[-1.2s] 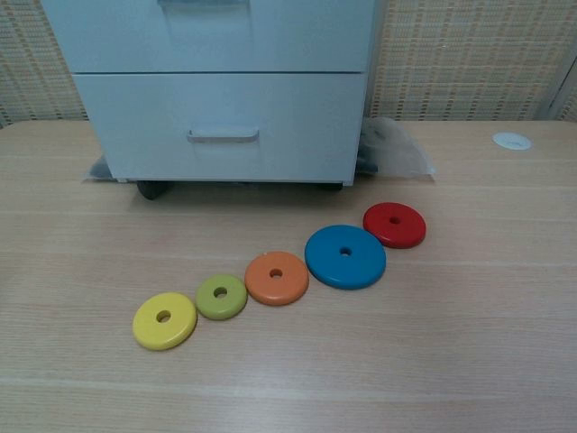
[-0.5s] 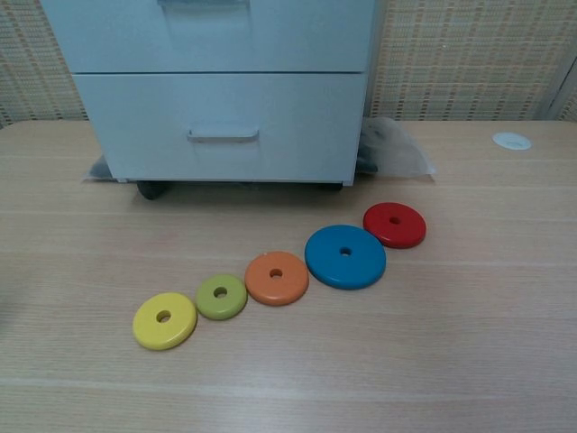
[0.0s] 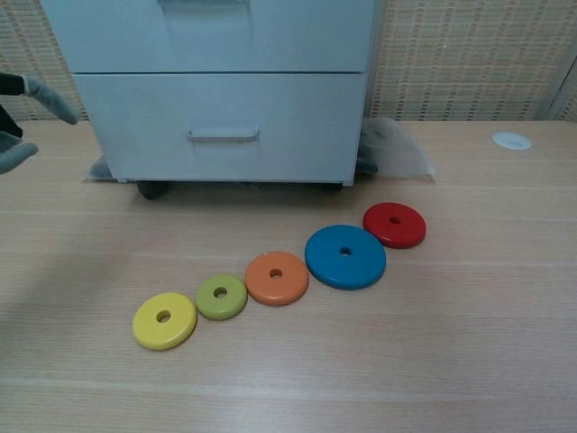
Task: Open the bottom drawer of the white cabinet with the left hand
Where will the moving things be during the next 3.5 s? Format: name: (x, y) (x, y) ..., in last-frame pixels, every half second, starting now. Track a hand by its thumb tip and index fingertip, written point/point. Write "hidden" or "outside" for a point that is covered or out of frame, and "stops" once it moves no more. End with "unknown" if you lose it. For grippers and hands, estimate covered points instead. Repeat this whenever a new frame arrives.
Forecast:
white cabinet drawer with handle: (225, 126) (225, 126) (225, 126) (225, 126) (224, 129) (221, 135) (216, 145) (211, 157)
left robot hand: (36, 148)/(75, 122) (145, 124)/(187, 99) (181, 141)/(219, 118) (196, 150)/(231, 128) (198, 159)/(232, 137) (189, 169)/(224, 148) (165, 185)/(206, 165) (148, 206)/(195, 184)

